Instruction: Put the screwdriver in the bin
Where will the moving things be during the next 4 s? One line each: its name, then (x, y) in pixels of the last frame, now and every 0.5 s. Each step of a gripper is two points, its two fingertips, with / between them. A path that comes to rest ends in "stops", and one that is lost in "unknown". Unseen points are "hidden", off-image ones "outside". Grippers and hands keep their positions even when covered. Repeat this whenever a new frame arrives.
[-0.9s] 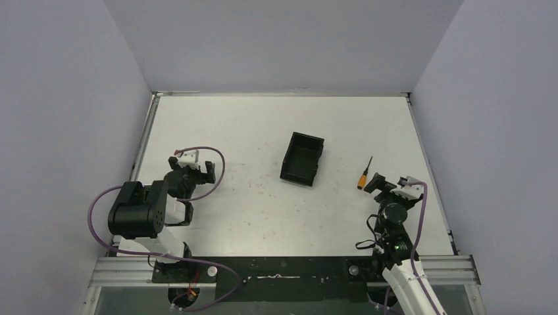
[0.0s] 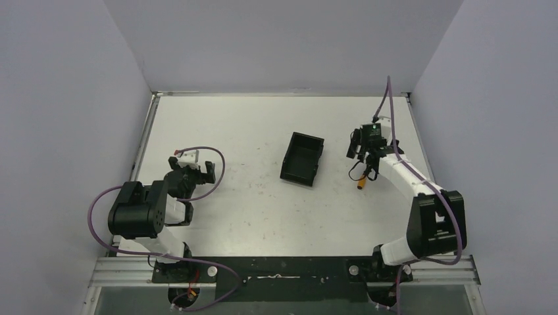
orange-handled screwdriver: (364, 175) (366, 176) (348, 125) (310, 143) (303, 157) (303, 164) stops
right gripper: (350, 155)/(390, 159) (361, 173)/(371, 175) (345, 131)/(351, 132) (307, 147)/(314, 146) (300, 159)/(307, 157) (296, 158)/(312, 155) (308, 148)/(342, 146) (351, 162)/(392, 169) (367, 187)/(408, 200)

